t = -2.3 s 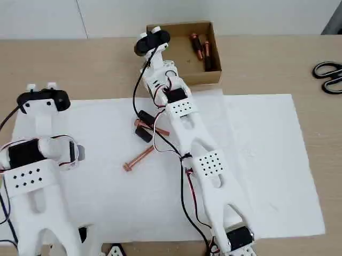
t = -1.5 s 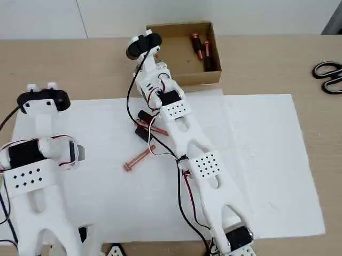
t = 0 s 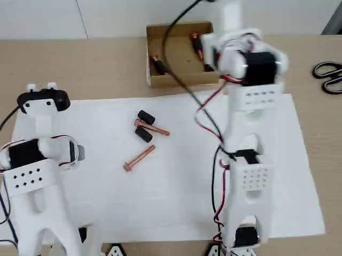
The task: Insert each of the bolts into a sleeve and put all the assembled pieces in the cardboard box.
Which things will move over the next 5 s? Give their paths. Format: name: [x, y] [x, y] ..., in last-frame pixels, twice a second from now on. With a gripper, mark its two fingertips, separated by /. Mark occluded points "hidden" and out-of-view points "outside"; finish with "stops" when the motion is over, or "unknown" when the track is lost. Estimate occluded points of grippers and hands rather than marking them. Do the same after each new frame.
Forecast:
left gripper: [83, 153]/[68, 155] [83, 153]/[68, 155] [76, 148]/[62, 150] [51, 139]/[38, 145] [28, 140]/[15, 149] [38, 152]/[26, 161] [43, 162]/[31, 171] [43, 166]/[31, 174] stops
right gripper: [215, 45]/[234, 44] [269, 39]/[293, 41] [266, 108]/[292, 107] [245, 149]/[267, 147] [238, 147]/[258, 145] [238, 145]/[257, 142] [244, 136]/[262, 137] [246, 136]/[265, 135] [228, 140]/[247, 135] [203, 140]/[220, 134] [188, 136]/[205, 129]

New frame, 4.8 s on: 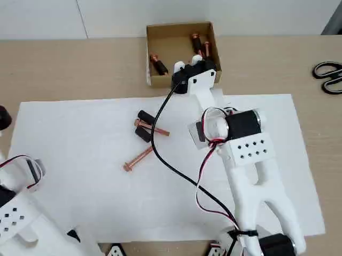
black sleeve: [144, 134] [144, 134] [144, 134] hidden hidden hidden hidden hidden hidden [210, 134] [210, 140]
right gripper: [197, 138]/[215, 132] [173, 133]/[190, 125] [144, 137]/[158, 126] [139, 139]/[153, 129] [138, 142]/[151, 131] [139, 141]/[150, 132] [140, 140]/[149, 133] [146, 138]/[155, 131] [182, 125]/[191, 122] [205, 135]/[215, 133] [204, 139]/[215, 137]

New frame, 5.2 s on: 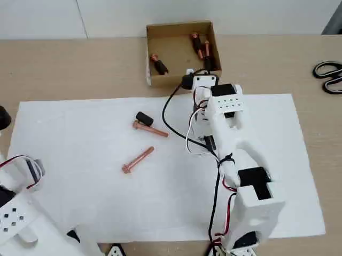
black sleeve: [210, 142] [208, 145] [211, 144] [217, 138] [234, 133] [245, 132] [245, 135] stops
left gripper: [43, 166]/[30, 175] [43, 166]/[30, 175] [43, 166]/[30, 175] [48, 160]/[35, 168] [82, 143]/[67, 145] [125, 145]/[110, 140] [143, 160]/[127, 150] [142, 165]/[129, 155] [139, 169]/[129, 158] [134, 164]/[128, 157] [134, 165]/[129, 159]
right gripper: [204, 141]/[215, 139] [203, 143]/[214, 141] [204, 143]/[216, 141] [211, 137]/[222, 135] [229, 132]/[240, 131] [239, 131]/[251, 131] [239, 134]/[251, 134] stops

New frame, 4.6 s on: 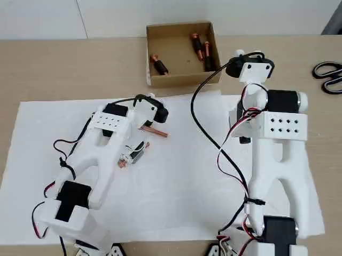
black sleeve: [245, 137] [245, 137] [245, 137] [245, 137] [245, 137] [245, 135] [246, 133] [246, 131] [246, 129] [246, 129] hidden
copper bolt: [134, 155] [135, 157] [136, 158] [145, 146] [132, 148] [130, 143] [130, 140] [130, 138] stops
left gripper: [133, 163]/[128, 157] [135, 165]/[129, 160] [136, 167]/[130, 161] [137, 156]/[134, 148] [120, 154]/[120, 146] [121, 147]/[121, 140] [120, 137]/[120, 130] [119, 127]/[119, 119] [119, 120]/[112, 114] [127, 117]/[106, 120] [130, 129]/[106, 143]
right gripper: [239, 135]/[251, 135] [239, 135]/[251, 135] [239, 135]/[251, 135] [239, 135]/[251, 135] [239, 135]/[251, 135] [239, 134]/[252, 134] [240, 132]/[252, 132] [240, 130]/[252, 130] [240, 128]/[253, 128] [240, 127]/[253, 127] [244, 119]/[257, 119]

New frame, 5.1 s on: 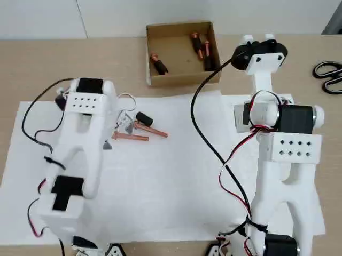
copper bolt: [130, 137] [131, 132] [131, 132] [131, 132] [130, 136] [126, 141] [118, 139] [112, 148] [114, 150] [114, 150] [109, 125]
left gripper: [130, 132]/[106, 149] [131, 135]/[113, 151] [131, 132]/[113, 148] [131, 123]/[115, 140] [133, 129]/[118, 145] [126, 134]/[117, 142] [121, 132]/[113, 134] [118, 143]/[111, 140] [120, 146]/[113, 143] [120, 145]/[113, 142] [116, 116]/[109, 115]

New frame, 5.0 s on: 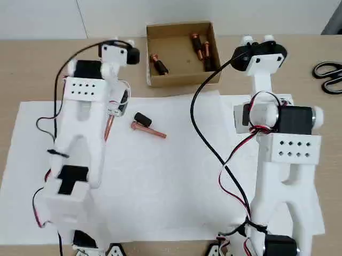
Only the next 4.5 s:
black sleeve: hidden [254, 122] hidden [215, 142] [184, 151] [176, 155] stops
copper bolt: [109, 125] [98, 128] [91, 132] [95, 127] [110, 123] [144, 119] [160, 124] [166, 128] [169, 132] [168, 134]
left gripper: [116, 116]/[109, 115] [105, 117]/[96, 116] [97, 122]/[86, 122] [101, 118]/[89, 119] [115, 112]/[103, 113] [148, 108]/[136, 107] [164, 113]/[152, 111] [170, 117]/[158, 115] [173, 122]/[161, 119] [171, 122]/[159, 121]
right gripper: [245, 118]/[258, 118] [247, 122]/[261, 119] [231, 136]/[245, 132] [208, 142]/[222, 137] [176, 153]/[190, 146] [169, 156]/[183, 149] stops

